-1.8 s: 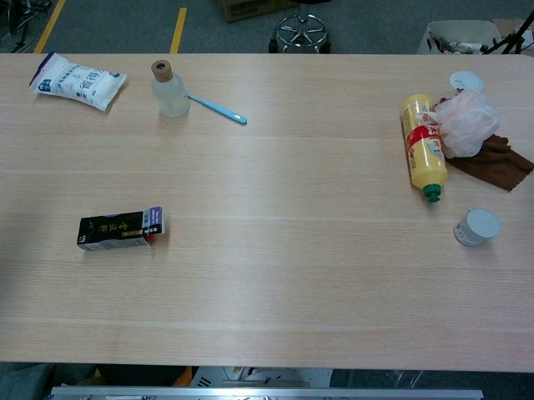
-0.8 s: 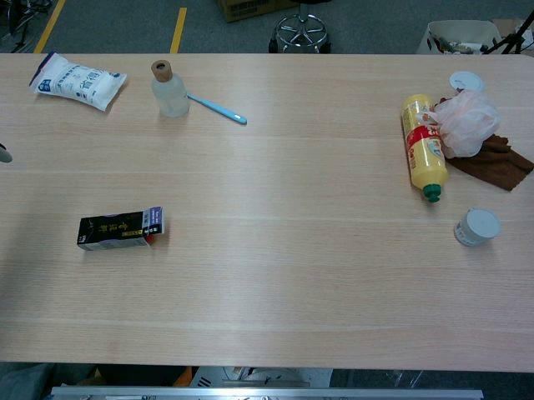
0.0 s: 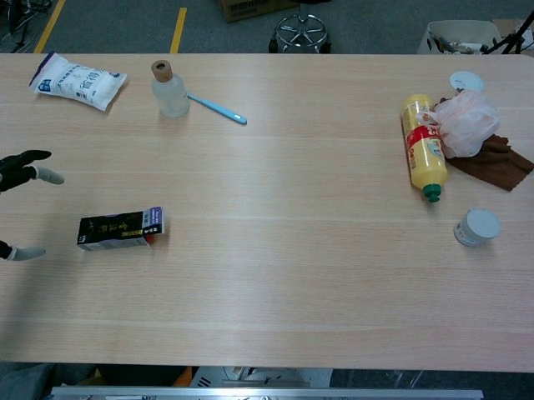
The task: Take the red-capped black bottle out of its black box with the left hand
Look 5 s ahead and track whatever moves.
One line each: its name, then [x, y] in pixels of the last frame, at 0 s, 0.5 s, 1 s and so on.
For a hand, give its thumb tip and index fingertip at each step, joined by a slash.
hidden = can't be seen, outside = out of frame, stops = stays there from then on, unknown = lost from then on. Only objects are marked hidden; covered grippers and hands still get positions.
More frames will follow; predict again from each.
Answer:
left robot hand: [44, 251]/[63, 181] [64, 256]/[82, 191] [72, 260]/[89, 199] [80, 259]/[97, 201] [84, 257]/[99, 202] [86, 255]/[99, 203] [87, 255]/[100, 205] [89, 255]/[102, 207] [96, 253]/[107, 206] [96, 251]/[105, 209] [93, 251]/[99, 213]

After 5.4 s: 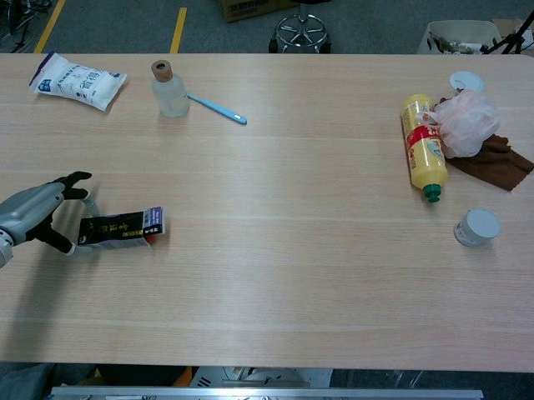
black cardboard box: [121, 229] [120, 229] [111, 224] [94, 212] [81, 196] [70, 167] [68, 155] [72, 179] [73, 223] stops
red-capped black bottle: [130, 231] [130, 231] [121, 227] [107, 220] hidden [113, 177] stops
left robot hand: [93, 250]/[97, 216] [93, 248]/[95, 215] [84, 241]/[86, 208] [63, 226]/[69, 190] [54, 209]/[64, 172] [46, 179]/[57, 141] [42, 168]/[52, 129] [46, 171]/[55, 113] [54, 165]/[57, 70] [23, 159]/[18, 81] outside

